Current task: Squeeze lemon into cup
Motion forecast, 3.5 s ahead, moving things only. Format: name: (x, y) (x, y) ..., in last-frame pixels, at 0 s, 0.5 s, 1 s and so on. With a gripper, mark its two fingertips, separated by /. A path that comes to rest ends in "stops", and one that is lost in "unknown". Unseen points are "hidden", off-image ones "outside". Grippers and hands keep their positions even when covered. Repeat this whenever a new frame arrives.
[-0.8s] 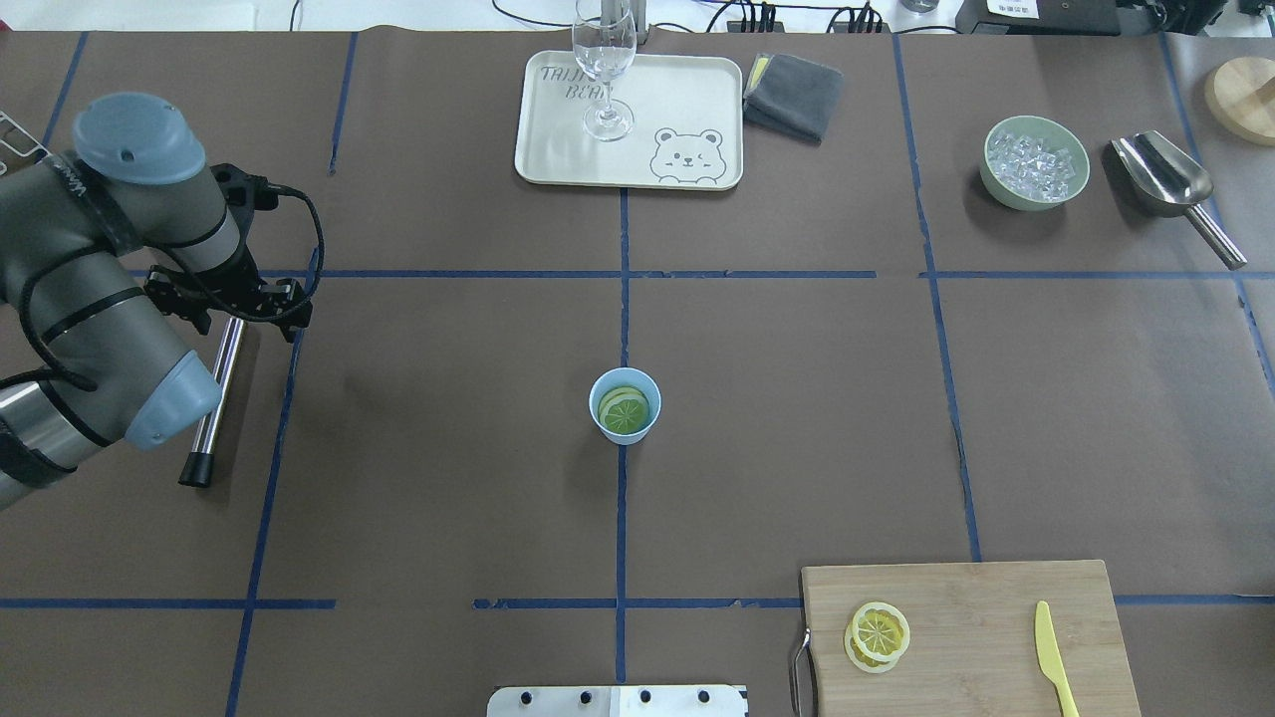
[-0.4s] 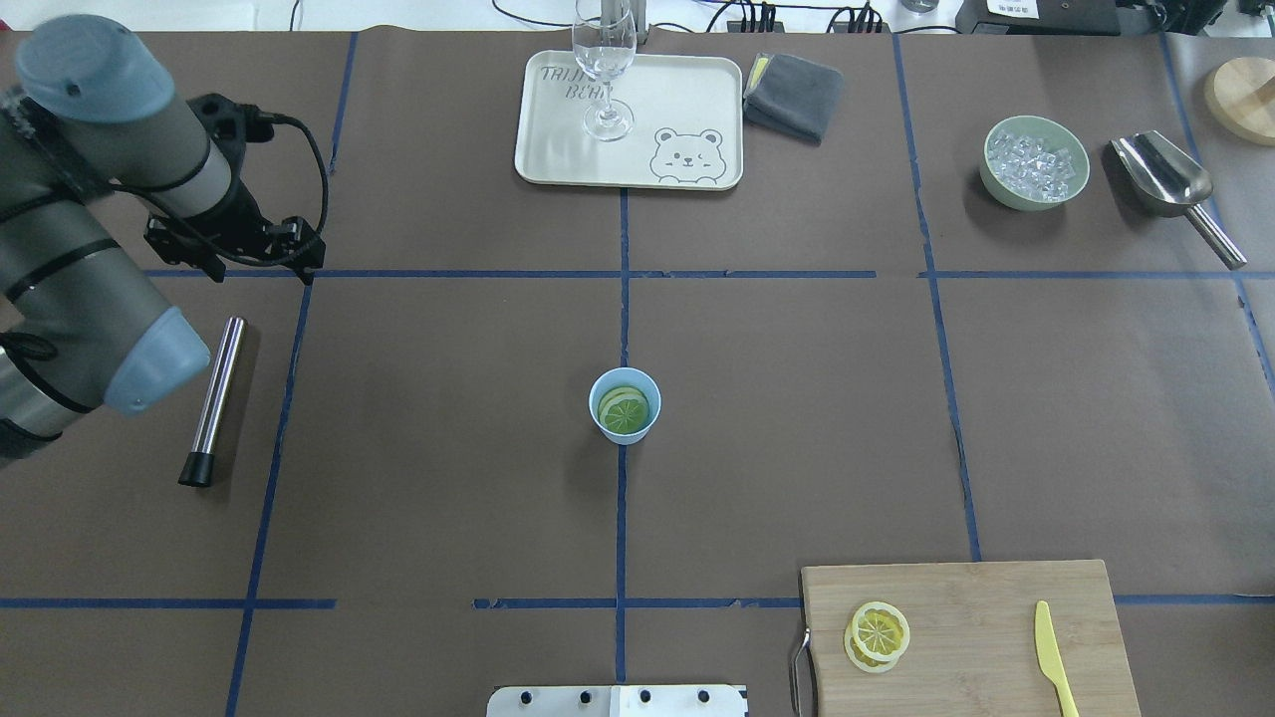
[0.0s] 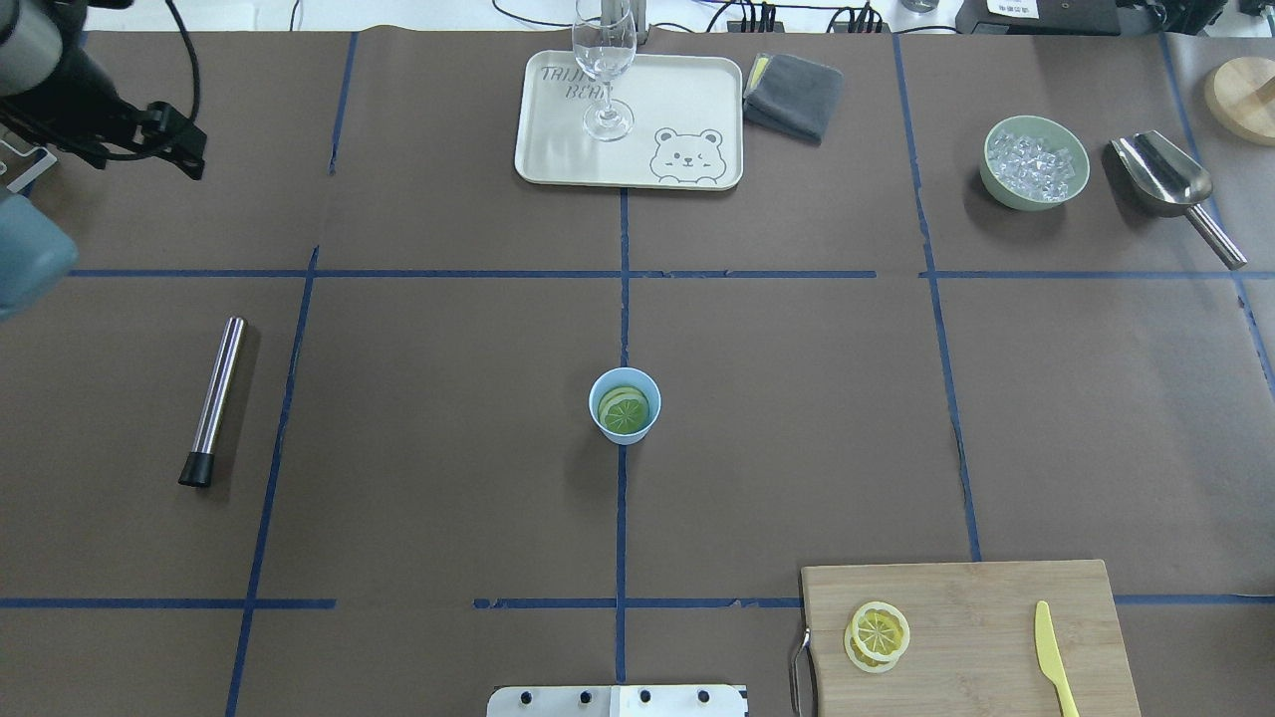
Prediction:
robot's left gripper: (108, 162)/(197, 174) outside outside outside outside outside stops

